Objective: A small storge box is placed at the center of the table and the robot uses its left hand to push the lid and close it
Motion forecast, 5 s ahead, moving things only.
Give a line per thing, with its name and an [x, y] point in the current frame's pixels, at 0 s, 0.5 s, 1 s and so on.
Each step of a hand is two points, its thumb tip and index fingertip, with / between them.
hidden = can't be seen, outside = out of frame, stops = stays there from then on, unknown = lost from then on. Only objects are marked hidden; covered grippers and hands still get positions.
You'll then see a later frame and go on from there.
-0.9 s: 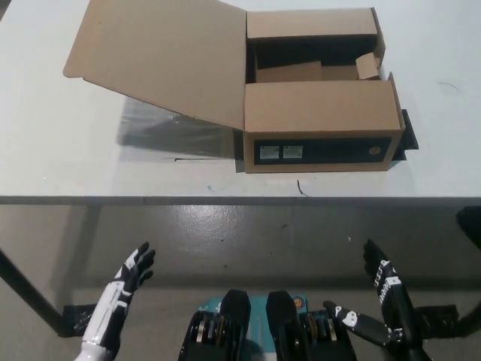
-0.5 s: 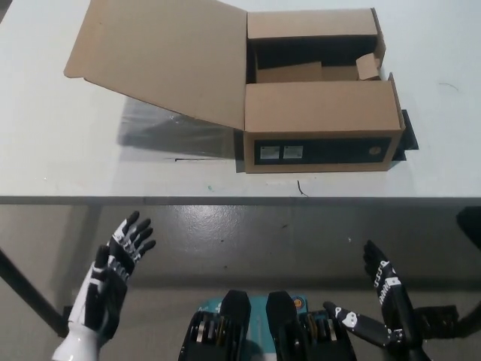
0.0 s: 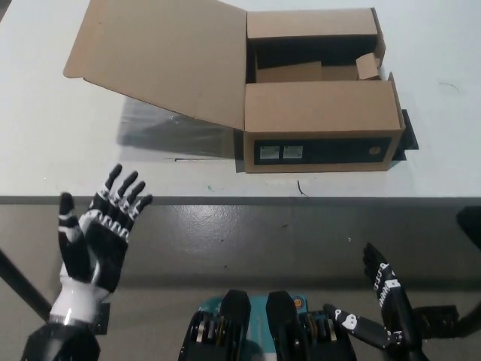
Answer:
brown cardboard box lid: [164, 54] [164, 54] [164, 54] [164, 53] [180, 43] [277, 40] [326, 54] [331, 64] stops
left robot hand: [66, 195]/[119, 166] [41, 160]/[110, 138] [54, 126]/[126, 110] [74, 92]/[144, 83] [117, 55]/[169, 61] [192, 18]/[244, 32] [275, 33]/[308, 47] [322, 93]/[337, 97] [283, 167]/[295, 171] [211, 230]/[218, 239] [174, 240]/[180, 248]
right robot hand: [325, 307]/[368, 244] [324, 308]/[368, 244] [322, 308]/[366, 243] [321, 305]/[364, 240] [319, 299]/[363, 235] [318, 300]/[360, 235] [317, 302]/[358, 235] [316, 304]/[357, 235] [315, 305]/[355, 234] [313, 305]/[352, 235] [309, 309]/[348, 238]

